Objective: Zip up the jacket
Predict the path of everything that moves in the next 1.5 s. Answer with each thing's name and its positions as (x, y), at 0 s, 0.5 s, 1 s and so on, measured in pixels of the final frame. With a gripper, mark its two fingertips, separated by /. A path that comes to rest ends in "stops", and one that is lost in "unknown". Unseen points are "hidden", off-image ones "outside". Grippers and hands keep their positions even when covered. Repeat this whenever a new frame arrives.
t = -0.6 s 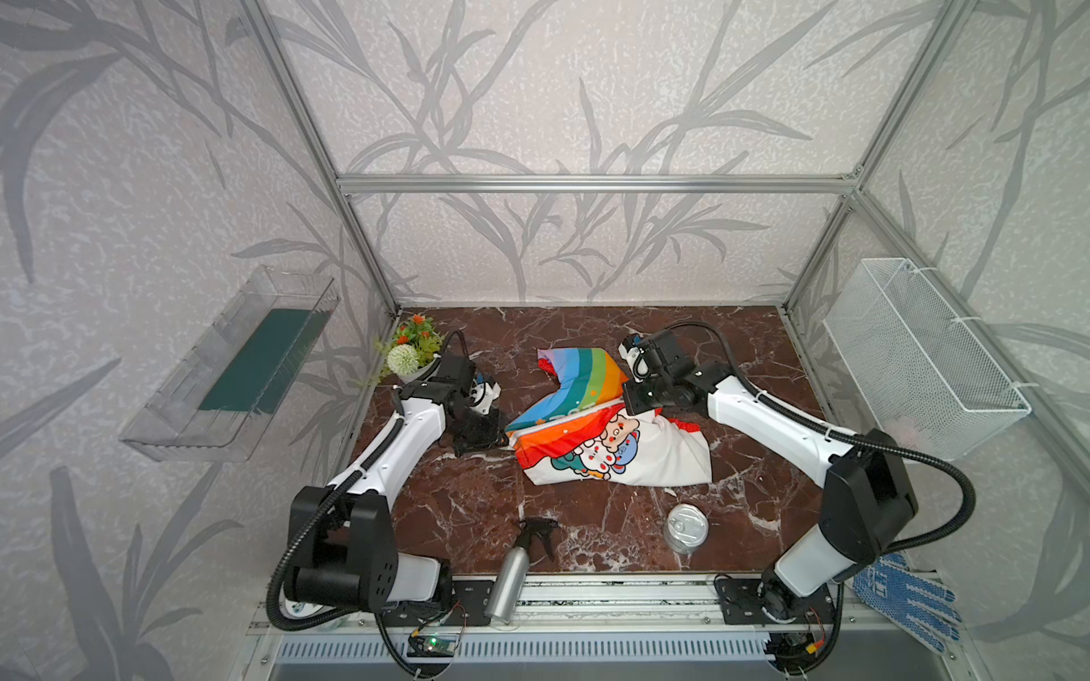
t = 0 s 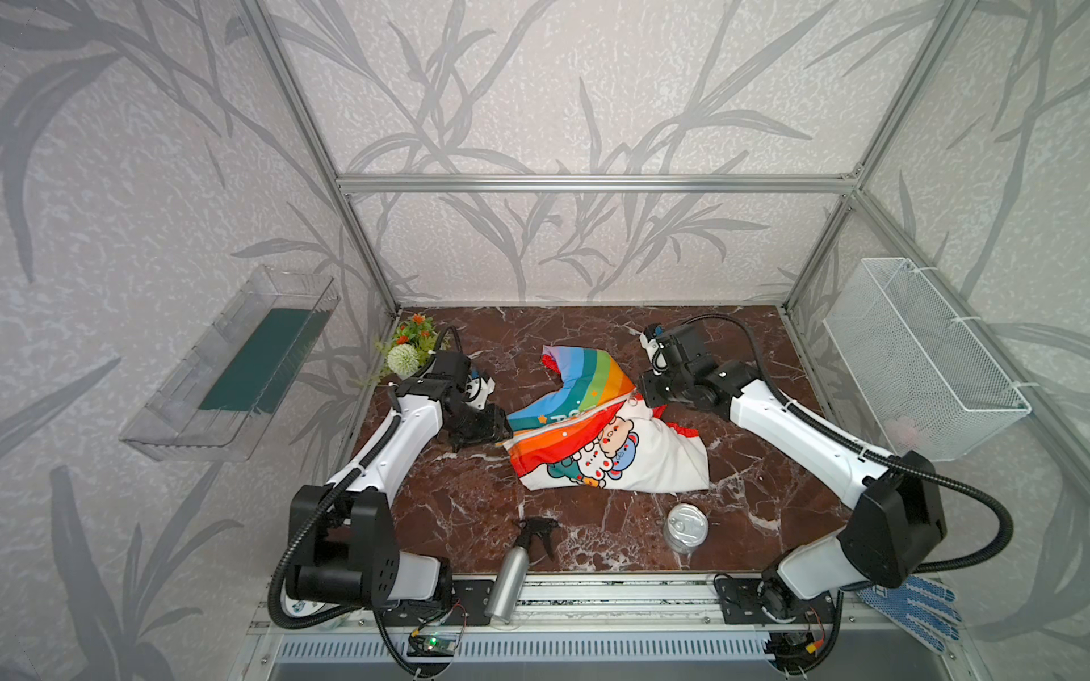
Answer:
robot's left gripper: (490, 439)/(511, 435) (452, 383)/(495, 385) (425, 387)/(469, 382) (428, 411)/(469, 405)
robot's right gripper: (638, 386)/(653, 382) (676, 378)/(722, 367) (714, 404)/(758, 401) (694, 408)/(734, 401)

